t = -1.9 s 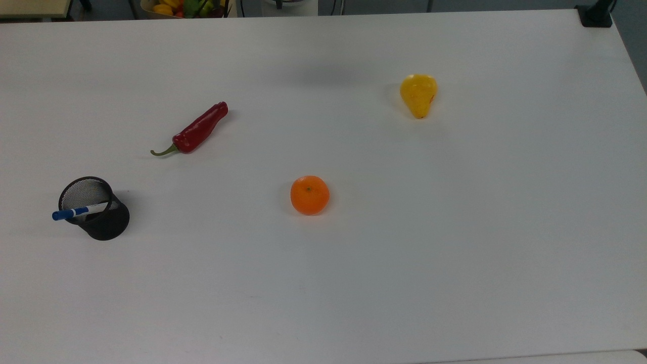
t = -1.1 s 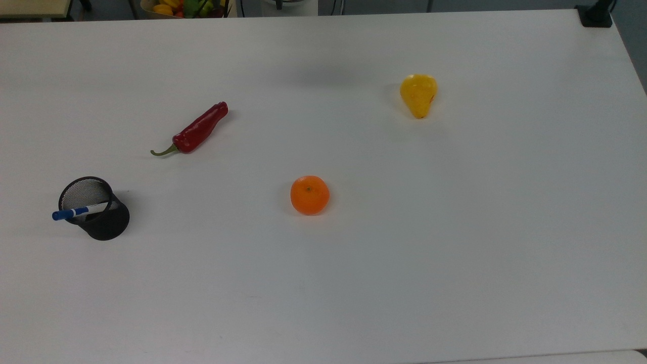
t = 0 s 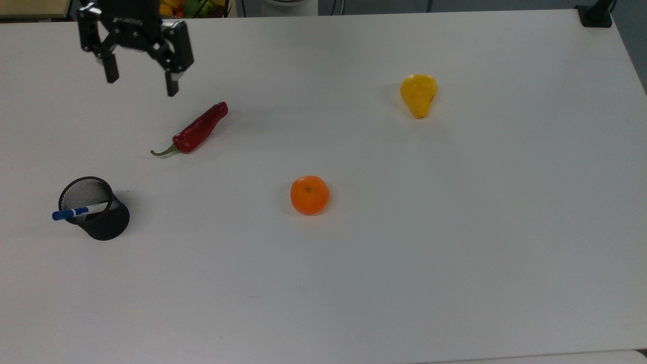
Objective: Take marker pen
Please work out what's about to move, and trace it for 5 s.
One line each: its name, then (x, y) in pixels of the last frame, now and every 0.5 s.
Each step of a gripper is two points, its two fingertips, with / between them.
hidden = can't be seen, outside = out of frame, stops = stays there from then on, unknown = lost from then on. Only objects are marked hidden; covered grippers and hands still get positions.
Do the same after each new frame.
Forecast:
blue and white marker pen: (87, 210) (87, 210) (87, 210) (87, 210) (87, 210) (87, 210) (87, 210) (87, 210) (85, 208) (77, 204) (55, 193)
gripper: (116, 82)/(171, 94) (63, 113)/(114, 131) (51, 151)/(95, 170) (37, 165)/(76, 185) (35, 183)/(67, 201) (32, 201)/(62, 219) (35, 209)/(65, 227) (43, 216)/(64, 229) (50, 222)/(58, 226) (41, 218)/(49, 223) (19, 206)/(27, 211)

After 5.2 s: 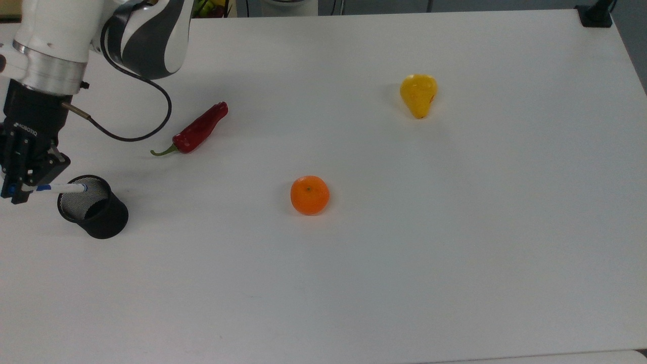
blue and white marker pen: (47, 188) (18, 155) (73, 121) (185, 89) (269, 69) (295, 78) (305, 94) (307, 106) (310, 118) stops
gripper: (8, 198)/(16, 203) outside (20, 131)/(29, 136) (157, 110)/(167, 112) (258, 100)/(268, 101) (294, 106)/(303, 107) (302, 127)/(310, 127) (304, 141)/(312, 142) (302, 145)/(315, 146) (292, 143)/(324, 144) (285, 139)/(328, 140)

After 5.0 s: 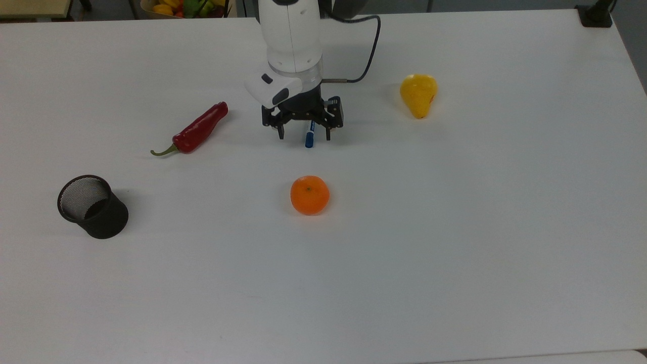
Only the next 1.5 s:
gripper: (285, 138)/(328, 139) (254, 82)/(303, 86) outside/(276, 7) outside

